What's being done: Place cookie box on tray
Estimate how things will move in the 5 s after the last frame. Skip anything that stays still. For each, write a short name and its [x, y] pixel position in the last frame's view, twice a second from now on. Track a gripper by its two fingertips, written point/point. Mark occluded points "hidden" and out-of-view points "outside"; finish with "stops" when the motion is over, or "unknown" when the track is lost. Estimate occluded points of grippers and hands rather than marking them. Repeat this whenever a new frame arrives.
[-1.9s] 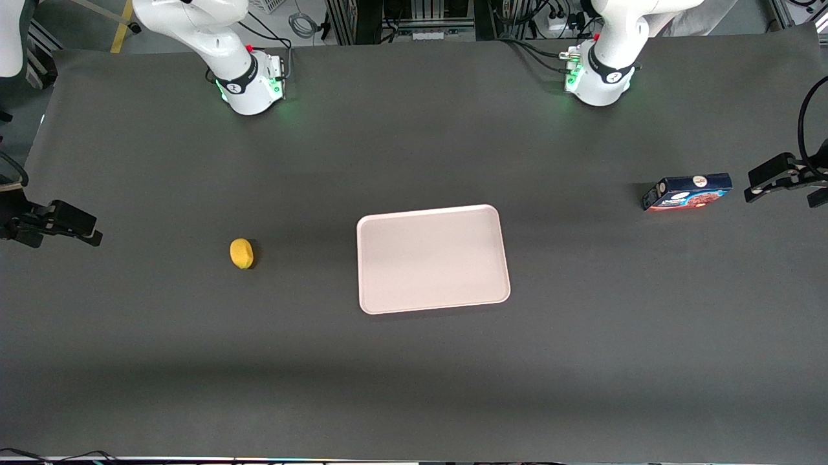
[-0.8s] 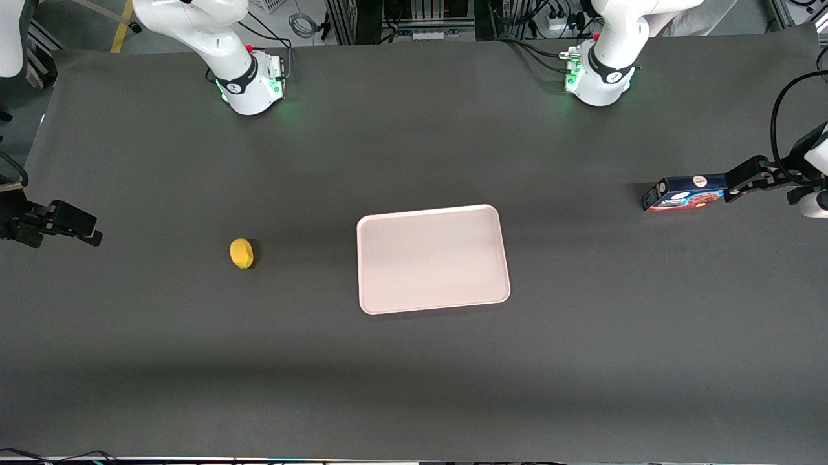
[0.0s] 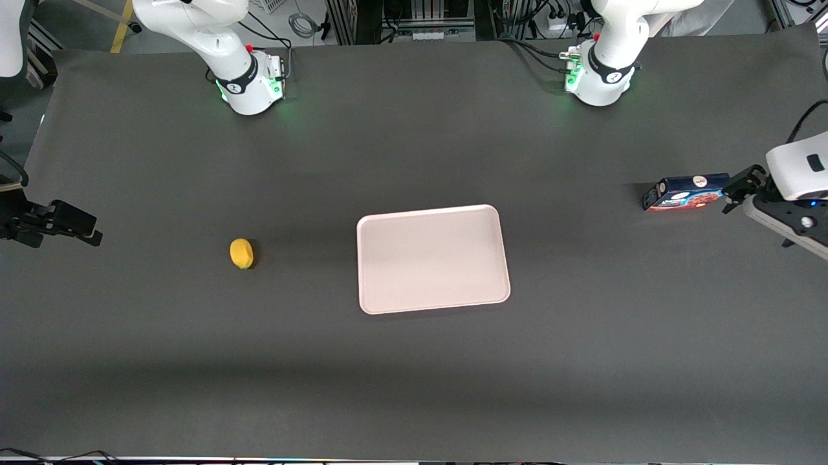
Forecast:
right gripper: [724, 212]/[723, 189] [764, 266]/[731, 218] [749, 237]/[724, 196] [734, 219]/[713, 180] [725, 208]/[708, 172] [721, 201]/[705, 165] [714, 202]/[700, 167] [703, 204]/[692, 171] [699, 203]/[689, 169] stops

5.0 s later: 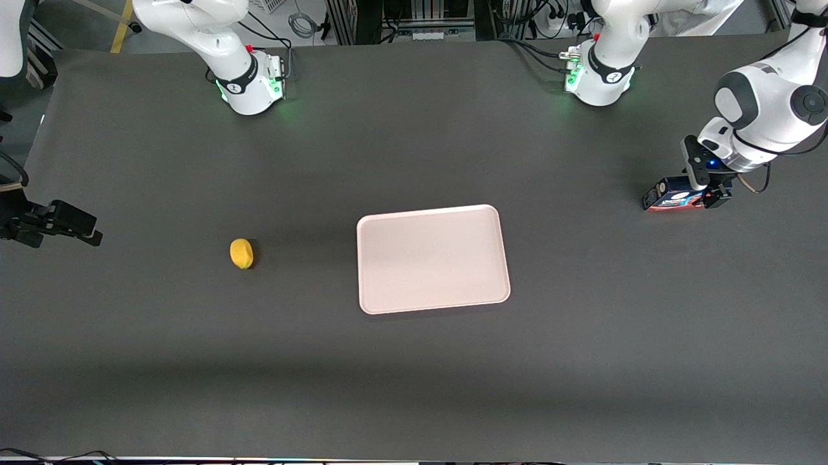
blue cookie box: [687, 192] [686, 192] [686, 194] [697, 207] [670, 214] [597, 208] [525, 180] [486, 195] [481, 227] [475, 236] [471, 239]
right gripper: [695, 204]/[684, 174] [692, 196]/[687, 182] [693, 196]/[688, 182] [713, 209]/[708, 195] [687, 209]/[678, 196] [605, 198]/[591, 191] [529, 170]/[513, 173] [490, 183]/[475, 190] [487, 217]/[471, 222] [482, 230]/[466, 232] [479, 234]/[464, 237]

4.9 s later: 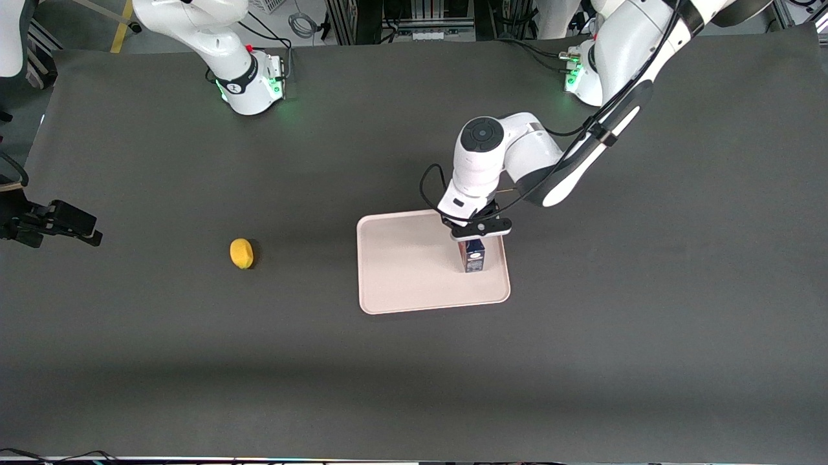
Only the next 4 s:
right gripper: [479, 234]/[463, 236] [482, 237]/[467, 239] [489, 238]/[464, 241] [493, 238]/[462, 242] [496, 229]/[462, 234] [558, 204]/[522, 205] [659, 203]/[654, 185] [714, 195]/[718, 171] [699, 178]/[702, 155]

